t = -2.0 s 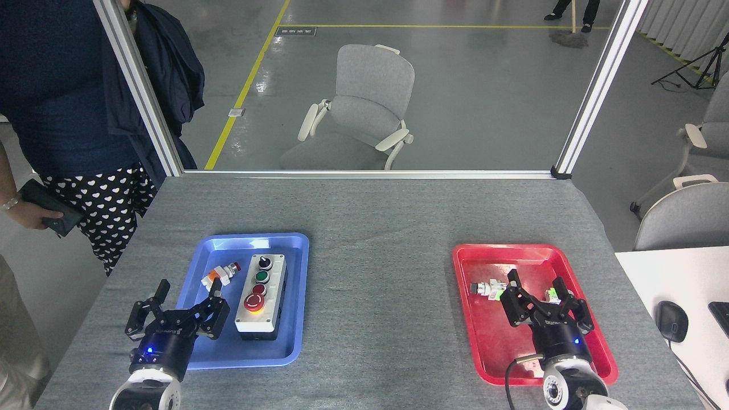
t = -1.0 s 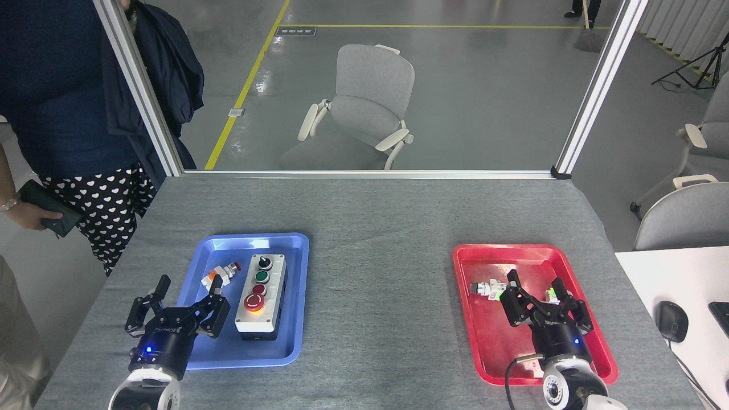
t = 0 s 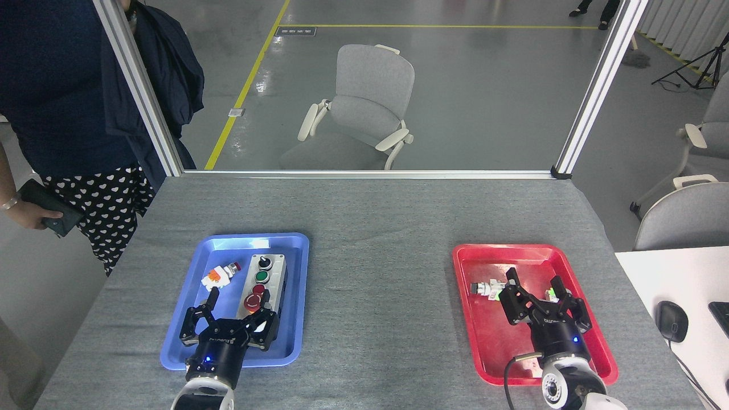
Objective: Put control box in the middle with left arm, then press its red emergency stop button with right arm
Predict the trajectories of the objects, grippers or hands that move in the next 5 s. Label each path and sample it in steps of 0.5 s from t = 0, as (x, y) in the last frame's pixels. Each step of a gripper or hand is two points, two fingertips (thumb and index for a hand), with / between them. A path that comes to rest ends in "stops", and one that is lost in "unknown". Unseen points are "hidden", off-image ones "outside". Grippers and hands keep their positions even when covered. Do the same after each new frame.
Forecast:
grey control box with buttons: (261, 296) (261, 296) (261, 296) (261, 296) (261, 294) (269, 280) (315, 271) (362, 285) (379, 304) stops
left robot hand: (267, 292)/(215, 289) (274, 305)/(224, 303) (278, 307)/(227, 305) (280, 315)/(234, 310) (280, 318)/(235, 316) (289, 306)/(242, 305) (336, 299)/(290, 295) (381, 315)/(336, 305) (394, 335)/(350, 320) (392, 339)/(348, 322) (388, 330)/(343, 315)
right robot hand: (511, 269)/(556, 277) (512, 268)/(557, 277) (513, 268)/(558, 277) (513, 268)/(557, 277) (512, 268)/(557, 276) (511, 268)/(556, 276) (510, 268)/(555, 276) (511, 266)/(556, 275) (513, 263)/(557, 272) (516, 261)/(560, 271) (514, 260)/(547, 263)
robot's left gripper: (216, 288)/(262, 289) (224, 303)/(269, 304) (229, 305)/(272, 306) (235, 310)/(276, 310) (248, 305)/(267, 305) (252, 288)/(268, 288) (315, 274)/(331, 274) (356, 293)/(371, 295) (370, 315)/(385, 320) (360, 314)/(382, 321) (347, 312)/(388, 323)

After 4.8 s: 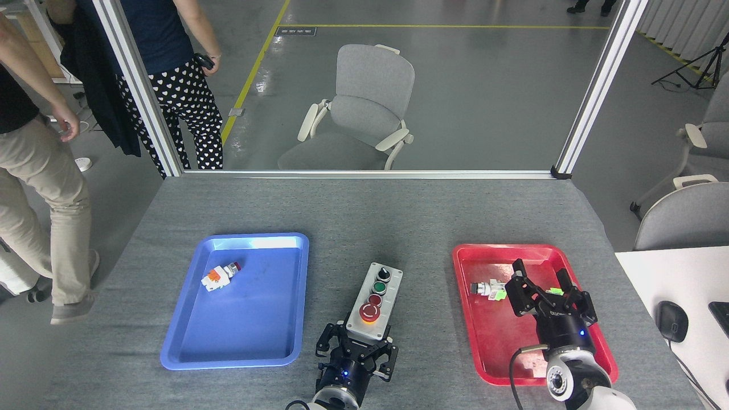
left robot hand: (390, 336)/(345, 320) (386, 321)/(339, 308) (359, 305)/(311, 296) (265, 289)/(215, 289) (240, 287)/(189, 288) (230, 286)/(180, 287) (228, 285)/(177, 286) (226, 284)/(175, 286) (222, 287)/(170, 288) (218, 286)/(165, 288) (219, 286)/(168, 293)
right robot hand: (518, 261)/(562, 270) (507, 259)/(525, 253) (483, 264)/(479, 246) (422, 294)/(411, 276) (403, 311)/(391, 291) (390, 321)/(375, 302) (382, 325)/(367, 307) (377, 326)/(363, 310) (387, 308)/(376, 291) (443, 235)/(457, 226) (487, 257)/(531, 265)
robot's left gripper: (347, 313)/(388, 325) (350, 308)/(392, 319) (305, 294)/(350, 300) (210, 288)/(255, 286) (187, 288)/(233, 286) (180, 287)/(227, 284) (180, 288)/(227, 285) (174, 286)/(222, 283) (169, 286)/(217, 284) (165, 287)/(214, 285) (169, 292)/(215, 285)
robot's right gripper: (558, 267)/(517, 260) (541, 255)/(526, 253) (465, 240)/(465, 240) (410, 278)/(410, 278) (389, 291)/(389, 291) (372, 305)/(372, 305) (368, 309)/(368, 309) (361, 313)/(361, 313) (386, 275)/(357, 289) (473, 227)/(441, 222) (531, 267)/(489, 261)

